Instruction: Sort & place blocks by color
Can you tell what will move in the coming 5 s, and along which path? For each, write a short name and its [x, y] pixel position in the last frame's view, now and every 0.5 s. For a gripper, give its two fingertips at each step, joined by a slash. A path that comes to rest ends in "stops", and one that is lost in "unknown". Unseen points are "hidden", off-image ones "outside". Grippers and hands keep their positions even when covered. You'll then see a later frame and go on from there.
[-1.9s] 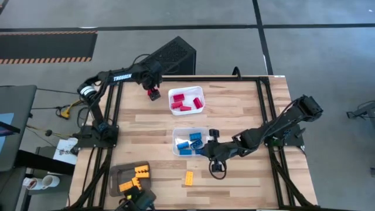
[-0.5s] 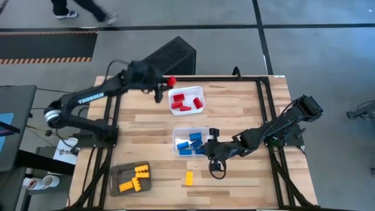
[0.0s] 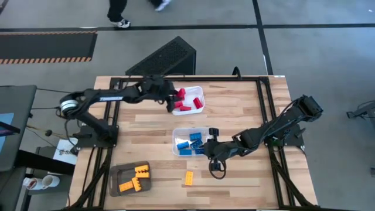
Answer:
red block: [181, 93] [187, 103] [189, 100] stops
yellow block: [189, 178] [189, 178] [189, 178] [188, 179] [187, 180] [186, 181] [187, 182] [186, 182] [184, 180] [179, 176] [177, 173]
robot's left gripper: [180, 95]/[181, 97] [180, 92]/[184, 102] [173, 112]/[173, 121] [159, 138]/[159, 144] [157, 145]/[157, 145] [157, 145]/[157, 145] [157, 145]/[157, 145] [157, 145]/[157, 145] [157, 145]/[157, 145] [158, 147]/[158, 148] [162, 150]/[162, 160]
robot's right gripper: [200, 152]/[200, 147] [200, 152]/[200, 147] [200, 163]/[198, 158] [192, 173]/[186, 163] [197, 181]/[187, 174] [195, 177]/[188, 171] [195, 180]/[190, 173] [193, 183]/[187, 174] [191, 183]/[186, 176] [186, 176]/[185, 174] [181, 172]/[180, 169]

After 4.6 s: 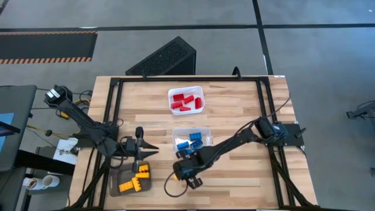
yellow block: [178, 175] [177, 172] [175, 170] [174, 167] [175, 168] [158, 169] [129, 181] [131, 175] stops
robot's left gripper: [159, 149]/[159, 151] [163, 150]/[162, 161] [164, 155]/[163, 167] [175, 160]/[174, 172] [175, 167]/[174, 172] [162, 160]/[161, 166] [135, 170]/[134, 176] [136, 170]/[135, 182] [143, 150]/[142, 156] [148, 135]/[148, 135] [146, 121]/[146, 121]
robot's right gripper: [184, 175]/[183, 172] [179, 169]/[178, 166] [175, 164]/[174, 161] [177, 170]/[176, 167] [178, 171]/[176, 167] [191, 165]/[188, 157] [193, 160]/[191, 149] [193, 159]/[191, 148] [203, 146]/[200, 135] [212, 134]/[209, 125] [229, 120]/[228, 117]

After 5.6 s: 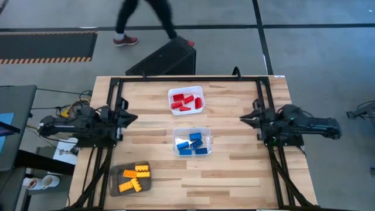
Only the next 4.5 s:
robot's left gripper: [137, 116]/[137, 116] [143, 123]/[143, 123] [145, 127]/[145, 127] [146, 130]/[146, 130] [147, 131]/[147, 131] [148, 127]/[148, 127] stops
robot's right gripper: [241, 118]/[241, 116] [234, 122]/[234, 120] [234, 117]/[234, 117] stops

